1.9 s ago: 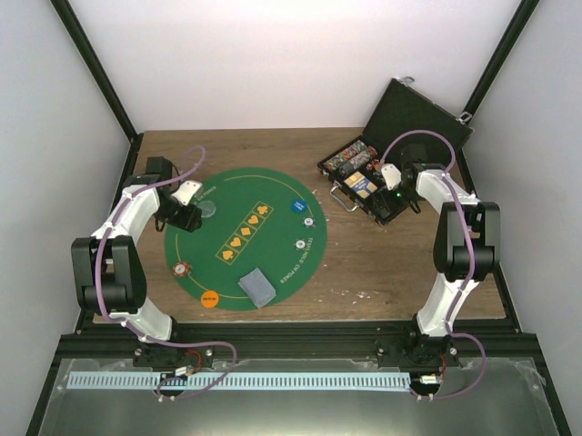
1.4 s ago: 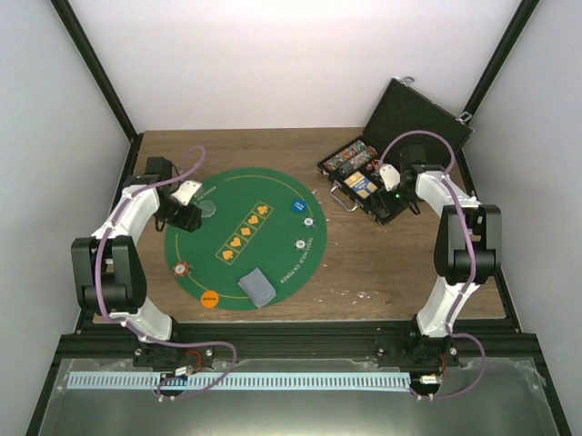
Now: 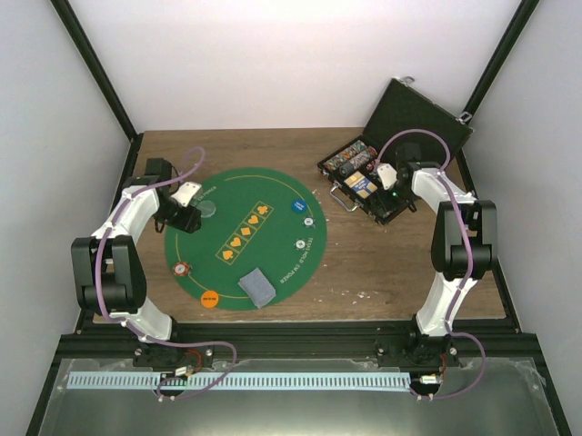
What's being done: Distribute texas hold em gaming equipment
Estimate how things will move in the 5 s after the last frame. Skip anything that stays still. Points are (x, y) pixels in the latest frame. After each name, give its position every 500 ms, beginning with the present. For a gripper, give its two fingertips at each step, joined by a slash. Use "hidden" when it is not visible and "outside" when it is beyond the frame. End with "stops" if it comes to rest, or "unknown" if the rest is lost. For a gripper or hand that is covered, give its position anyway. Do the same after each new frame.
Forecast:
black and red poker chip: hidden hidden hidden hidden hidden hidden hidden hidden hidden (324, 182) (312, 189)
robot's left gripper: (182, 221)/(199, 227) (182, 221)/(199, 227) (182, 221)/(199, 227) (182, 221)/(199, 227) (182, 221)/(199, 227) (182, 221)/(199, 227) (182, 221)/(199, 227) (182, 221)/(199, 227) (182, 221)/(199, 227) (189, 192)/(207, 201) (288, 174)/(298, 204)
robot's right gripper: (373, 209)/(393, 201) (371, 217)/(391, 207) (373, 218)/(389, 209) (373, 217)/(389, 209) (373, 215)/(389, 207) (376, 212)/(390, 206) (378, 212)/(390, 206) (378, 211)/(388, 207) (379, 208)/(391, 204) (361, 180)/(371, 179) (307, 185)/(313, 187)

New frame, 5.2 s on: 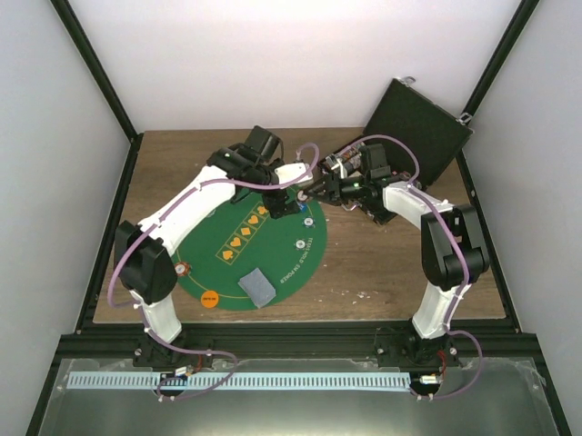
black and red poker chip: (302, 195) hidden hidden hidden (252, 237) (243, 225) stops
robot's left gripper: (289, 181)/(298, 211) (296, 183)/(302, 202) (298, 186)/(302, 199) (289, 201)/(294, 213) (281, 222)/(287, 233) (290, 219)/(296, 229) (291, 221)/(297, 231) (294, 221)/(300, 231) (295, 210)/(306, 227) (271, 199)/(284, 216) (226, 215)/(243, 229)
robot's right gripper: (304, 193)/(309, 196) (297, 189)/(301, 193) (298, 188)/(301, 193) (296, 197)/(303, 203) (312, 199)/(324, 204) (328, 194)/(343, 197) (334, 192)/(349, 195) (335, 195)/(350, 197) (335, 196)/(351, 198) (334, 197)/(350, 199) (315, 195)/(330, 194)

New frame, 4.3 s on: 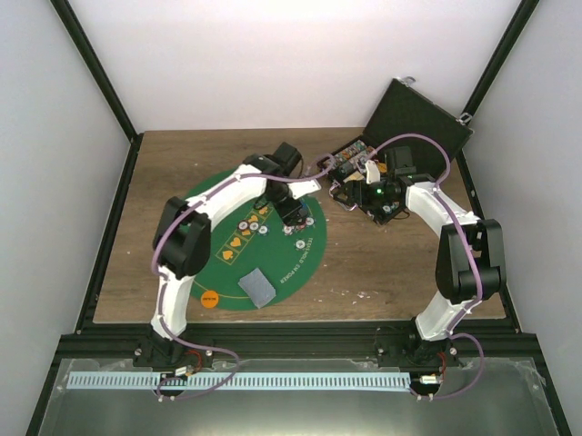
purple and white poker chips: (287, 229) (287, 229) (287, 229) (287, 229) hidden hidden hidden hidden hidden (296, 243) (296, 243)
robot's left gripper: (289, 204)/(301, 223) (225, 203)/(244, 217) (230, 213)/(246, 225) (273, 215)/(285, 235) (280, 217)/(291, 237) (287, 219)/(294, 233) (282, 228)/(286, 239) (282, 246)/(287, 257) (295, 238)/(299, 250) (299, 233)/(304, 248) (308, 224)/(314, 241)
robot's right gripper: (335, 197)/(351, 199) (329, 196)/(345, 198) (302, 218)/(312, 218) (300, 218)/(311, 220) (310, 209)/(321, 211) (311, 212)/(322, 214) (313, 213)/(324, 215) (342, 199)/(354, 202) (352, 202)/(364, 205) stops

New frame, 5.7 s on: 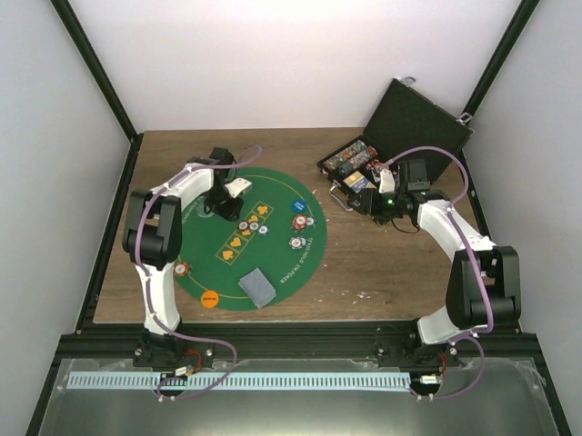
black and red poker chip: (243, 225) (253, 232) (277, 249) (279, 251) (280, 252) (282, 255) hidden hidden hidden hidden hidden
blue-green poker chip: (263, 230) (263, 230) hidden (265, 230) (277, 240) (284, 243) hidden hidden hidden hidden hidden
robot's left gripper: (229, 215)/(236, 219) (247, 231)/(251, 234) (272, 245)/(275, 249) (251, 222)/(259, 227) (270, 235)/(274, 240) (271, 235)/(281, 245) (270, 248)/(284, 272) (276, 247)/(285, 260) (278, 249)/(285, 258) (276, 251)/(282, 261) (280, 235)/(287, 245)

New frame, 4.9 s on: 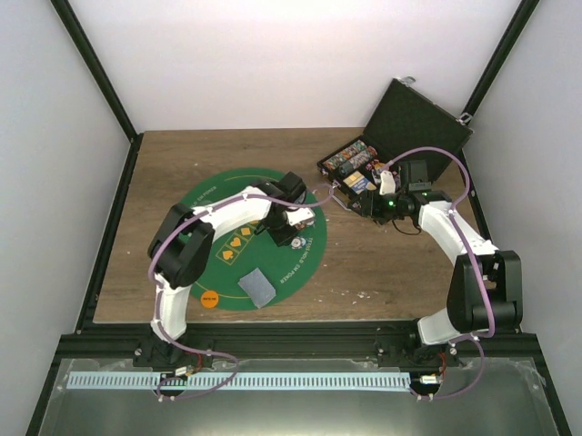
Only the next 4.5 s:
robot's left gripper: (281, 233)/(288, 243) (279, 235)/(287, 246) (272, 227)/(280, 237) (261, 236)/(265, 240) (278, 241)/(282, 246) (272, 236)/(276, 241) (210, 202)/(227, 210) (201, 204)/(225, 212) (252, 224)/(260, 253) (269, 277)/(244, 305)
robot's right gripper: (349, 205)/(361, 208) (349, 205)/(361, 208) (349, 205)/(361, 208) (349, 205)/(361, 208) (349, 206)/(361, 209) (350, 206)/(363, 209) (349, 179)/(363, 179) (312, 202)/(336, 194) (317, 207)/(344, 196) (315, 214)/(340, 201)

